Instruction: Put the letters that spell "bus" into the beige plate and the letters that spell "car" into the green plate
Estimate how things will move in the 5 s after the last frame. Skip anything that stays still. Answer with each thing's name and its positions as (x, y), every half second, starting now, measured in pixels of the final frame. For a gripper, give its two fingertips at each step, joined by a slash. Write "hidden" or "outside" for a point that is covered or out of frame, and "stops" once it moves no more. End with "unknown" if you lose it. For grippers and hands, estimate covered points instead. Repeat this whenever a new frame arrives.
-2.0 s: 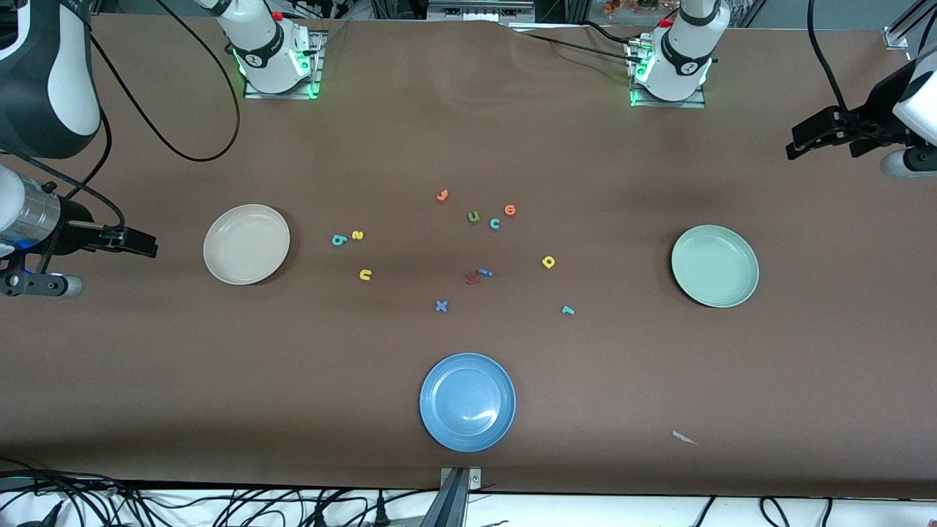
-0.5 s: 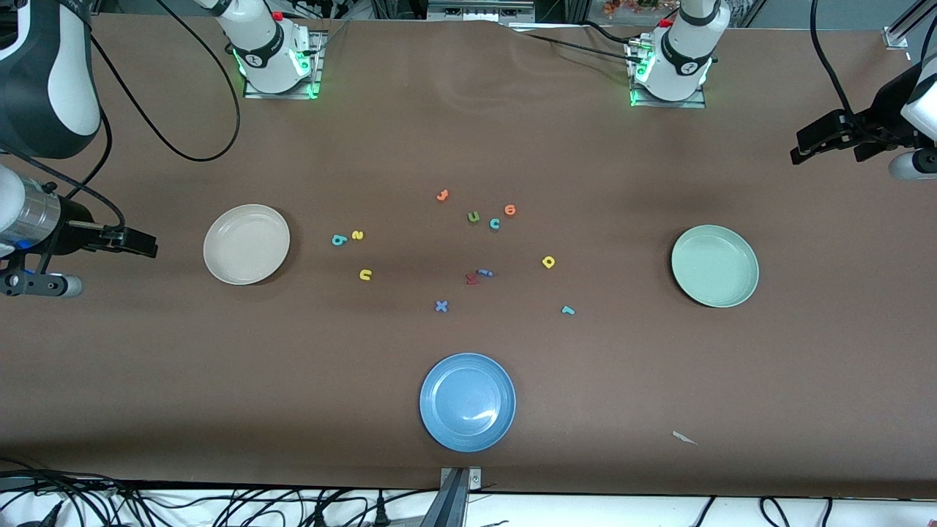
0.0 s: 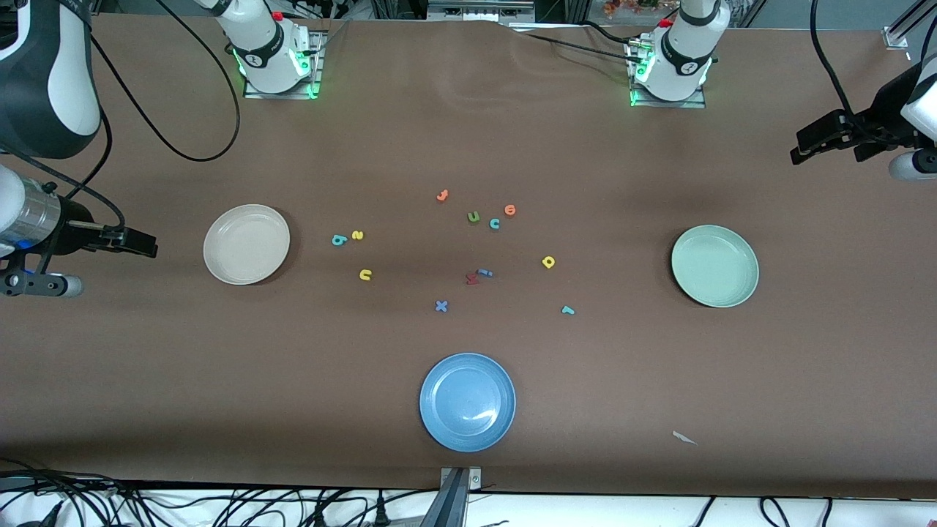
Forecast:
robot's left gripper: (792, 158)/(851, 156) (792, 158)/(851, 156) (792, 158)/(851, 156) (792, 158)/(851, 156) (792, 158)/(851, 156) (797, 150)/(855, 146) (799, 150)/(860, 147) (798, 150)/(859, 147) (798, 150)/(859, 147) (774, 147)/(836, 148) (710, 147)/(767, 157)
robot's right gripper: (100, 247)/(154, 252) (100, 247)/(154, 252) (100, 247)/(154, 252) (100, 247)/(154, 252) (100, 247)/(154, 252) (100, 247)/(154, 252) (100, 247)/(154, 252) (100, 247)/(154, 252) (103, 246)/(156, 254) (163, 239)/(213, 253) (240, 237)/(284, 255)

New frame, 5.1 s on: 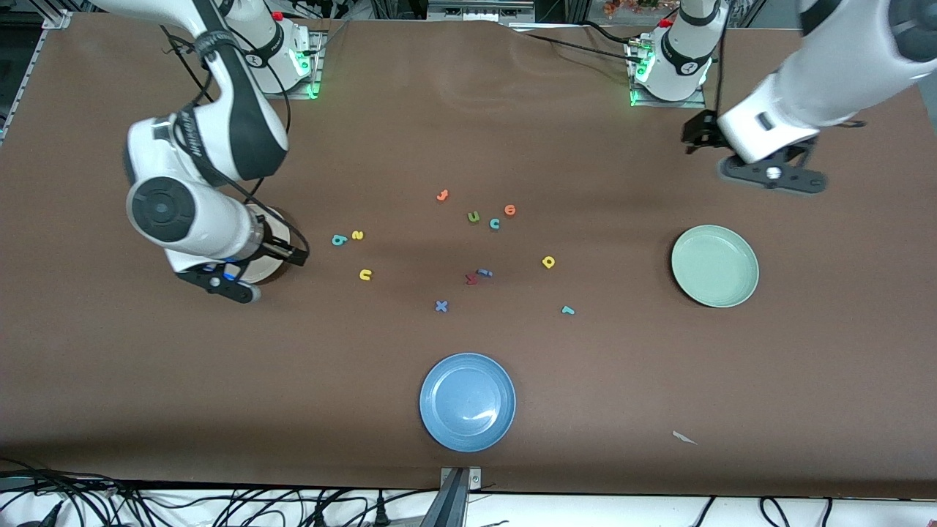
robot's left gripper: (688, 148)/(743, 160) (663, 163)/(712, 175) (609, 190)/(652, 200) (539, 196)/(580, 201) (508, 201)/(545, 203) (490, 206)/(526, 207) (485, 221)/(520, 224) (481, 216)/(516, 220) (485, 217)/(513, 221) (489, 219)/(505, 221) (491, 220)/(501, 221)
robot's right gripper: (256, 237)/(299, 255) (287, 224)/(326, 240) (310, 222)/(344, 236) (316, 233)/(348, 241) (321, 238)/(351, 244) (326, 239)/(348, 243) (330, 241)/(343, 243) (319, 242)/(332, 244) (224, 242)/(239, 244) (214, 247)/(229, 247) (206, 244)/(244, 247)

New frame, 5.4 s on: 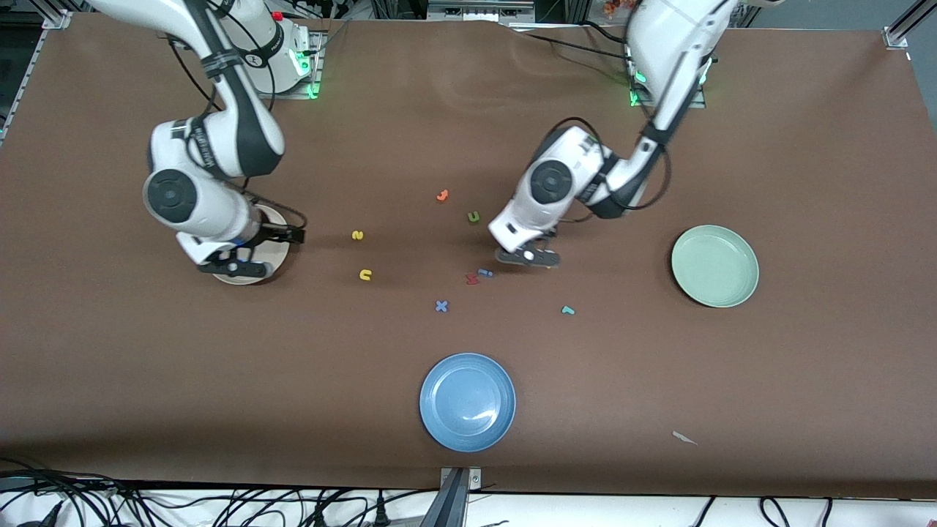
robot's left gripper: (515, 237)/(524, 238) (605, 256)/(614, 258) (669, 247)/(678, 250) (701, 244)/(710, 247) (696, 243)/(719, 251) (663, 242)/(688, 251) (589, 238)/(613, 245) (541, 239)/(566, 247) (531, 247)/(554, 254) (540, 253)/(563, 260) (536, 254)/(556, 261)
robot's right gripper: (258, 236)/(298, 239) (314, 236)/(352, 237) (334, 237)/(368, 237) (341, 233)/(369, 235) (347, 232)/(372, 233) (351, 233)/(369, 234) (350, 234)/(368, 235) (353, 235)/(363, 235) (340, 237)/(350, 238) (247, 237)/(258, 238) (235, 232)/(249, 233)

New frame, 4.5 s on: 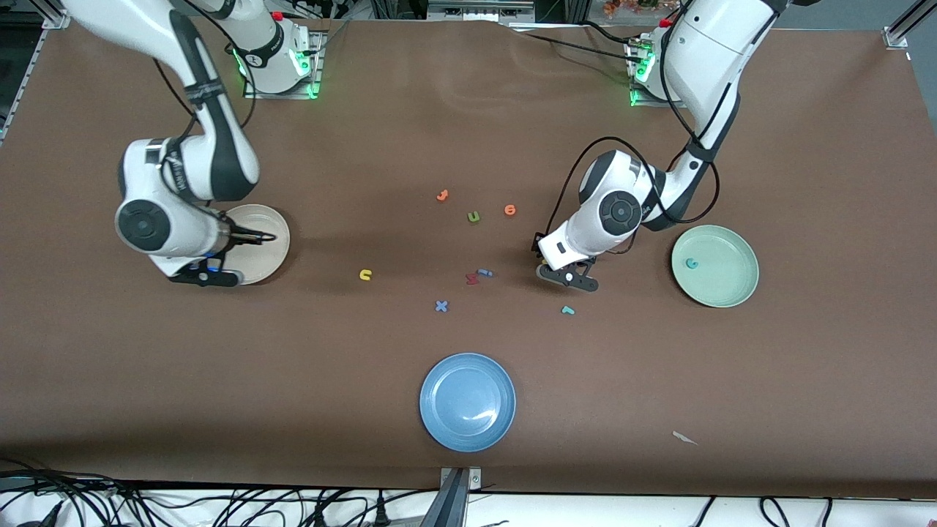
robot's left gripper: (539, 253)/(563, 260) (537, 255)/(555, 261) (540, 257)/(551, 261) (544, 259)/(546, 260) (533, 258)/(554, 265) (519, 248)/(540, 256) (521, 250)/(540, 257) (521, 250)/(538, 256) (524, 253)/(541, 259) (526, 257)/(546, 264) (527, 259)/(546, 265)
robot's right gripper: (242, 237)/(254, 238) (234, 232)/(249, 233) (224, 244)/(265, 247) (287, 260)/(326, 266) (342, 270)/(377, 274) (348, 275)/(377, 278) (355, 277)/(370, 279) (350, 278)/(359, 279) (280, 260)/(290, 262) (236, 251)/(246, 251) (233, 251)/(248, 252)

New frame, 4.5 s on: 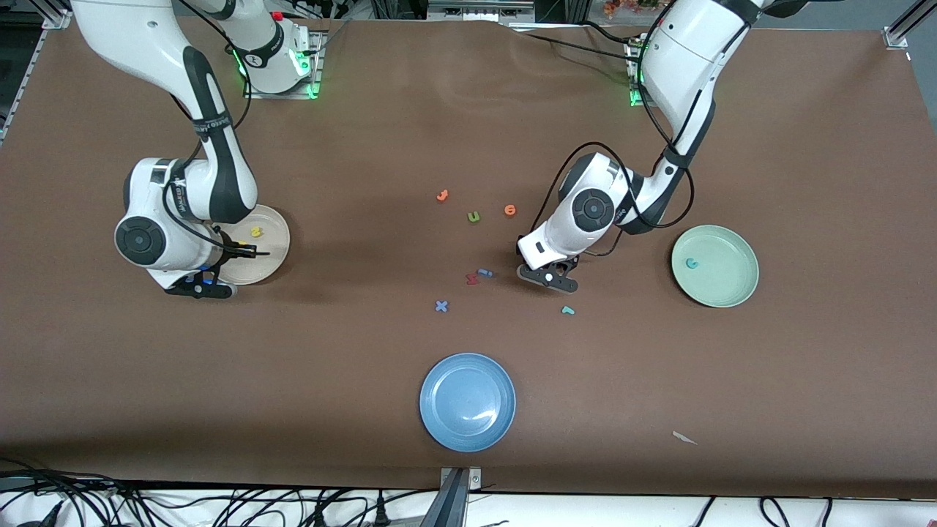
yellow letter a: hidden hidden hidden hidden hidden (644, 278) (662, 276) (681, 273) stops
robot's left gripper: (526, 257)/(546, 264) (526, 259)/(546, 265) (528, 261)/(542, 265) (529, 261)/(541, 265) (550, 267)/(562, 270) (638, 272)/(651, 278) (694, 262)/(707, 269) (687, 259)/(709, 272) (610, 265)/(632, 275) (569, 284)/(593, 293) (552, 292)/(575, 301)
robot's right gripper: (236, 250)/(246, 251) (234, 251)/(247, 252) (191, 255)/(232, 258) (127, 251)/(179, 256) (118, 233)/(173, 237) (115, 241)/(171, 244) (94, 243)/(148, 245) (98, 223)/(153, 227) (104, 227)/(157, 231) stops

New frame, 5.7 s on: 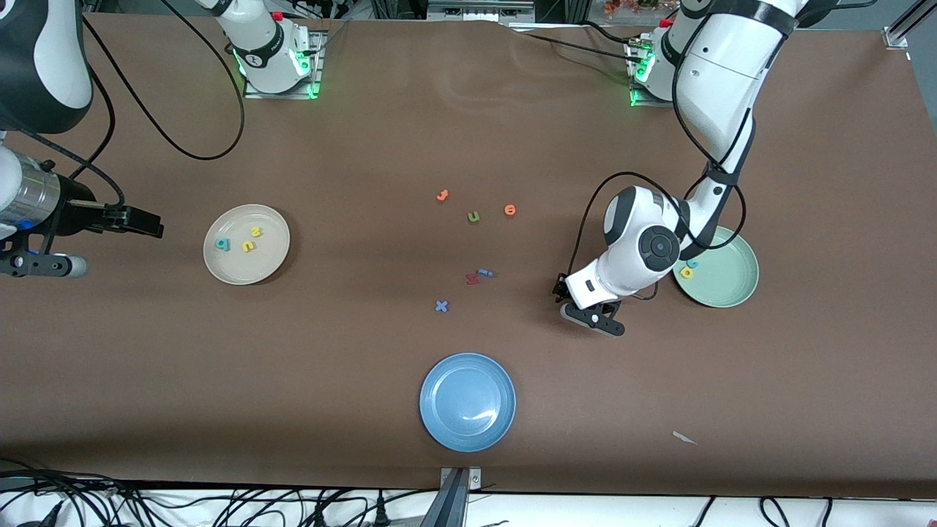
robot's left gripper: (559, 297)/(581, 307) (555, 302)/(577, 311) (556, 303)/(577, 312) (557, 303)/(575, 311) (562, 306)/(574, 311) (570, 308)/(580, 313) (654, 298)/(665, 304) (727, 264)/(738, 271) (724, 252)/(753, 271) (738, 240)/(778, 264) (777, 188)/(827, 214)

